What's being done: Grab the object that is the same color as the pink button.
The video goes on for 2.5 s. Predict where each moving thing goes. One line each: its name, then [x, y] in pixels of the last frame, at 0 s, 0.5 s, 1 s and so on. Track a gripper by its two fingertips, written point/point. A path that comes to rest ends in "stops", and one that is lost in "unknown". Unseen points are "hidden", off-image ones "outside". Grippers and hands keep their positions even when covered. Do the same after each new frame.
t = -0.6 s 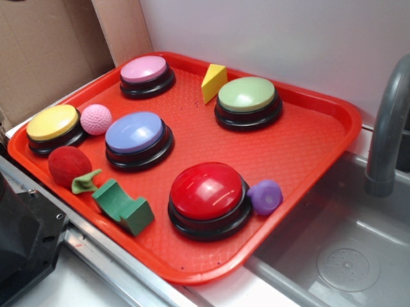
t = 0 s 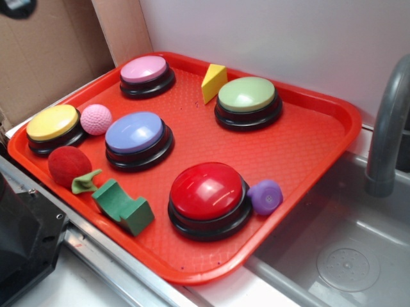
robot's right gripper: [4, 8]/[31, 16] [61, 49]/[70, 62] [91, 78]/[91, 99] [96, 103]/[93, 126] [96, 115]/[95, 138] [101, 122]/[100, 137]

